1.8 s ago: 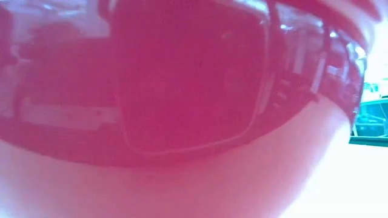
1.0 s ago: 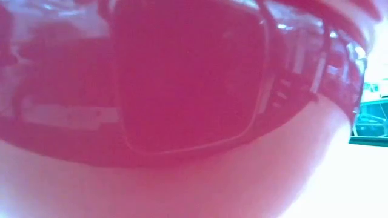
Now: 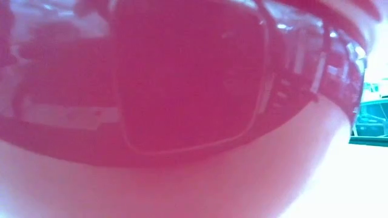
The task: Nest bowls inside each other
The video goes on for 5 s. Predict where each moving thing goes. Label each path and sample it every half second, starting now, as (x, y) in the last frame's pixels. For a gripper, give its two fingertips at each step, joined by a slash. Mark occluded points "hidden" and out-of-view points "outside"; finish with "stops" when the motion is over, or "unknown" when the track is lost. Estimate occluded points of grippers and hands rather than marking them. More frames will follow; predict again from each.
red bowl: (170, 97) (182, 91) (201, 59) (168, 55) (166, 53) hidden hidden hidden hidden hidden hidden
left gripper: outside outside (174, 41)/(149, 47) (166, 50)/(149, 54) (167, 56)/(154, 59) outside outside outside outside outside outside
right gripper: outside outside (227, 67)/(243, 83) (185, 58)/(196, 64) (178, 57)/(188, 57) (179, 44)/(191, 50) (181, 31)/(194, 42) (183, 25)/(198, 39) (186, 27)/(202, 42) outside outside

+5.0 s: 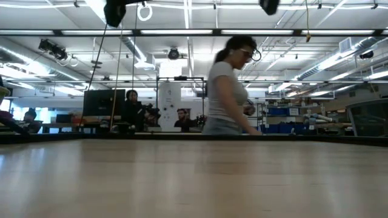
left gripper: outside (119, 15)/(118, 18) (108, 35)/(108, 38) (102, 44)/(102, 47) (100, 44)/(99, 47) (98, 40)/(97, 43) stops
right gripper: outside (278, 6)/(278, 10) (292, 24)/(290, 29) (298, 38)/(297, 43) (303, 37)/(302, 41) (309, 31)/(309, 35) (310, 35)/(310, 38) (307, 38)/(307, 42) (306, 42)/(305, 47) stops

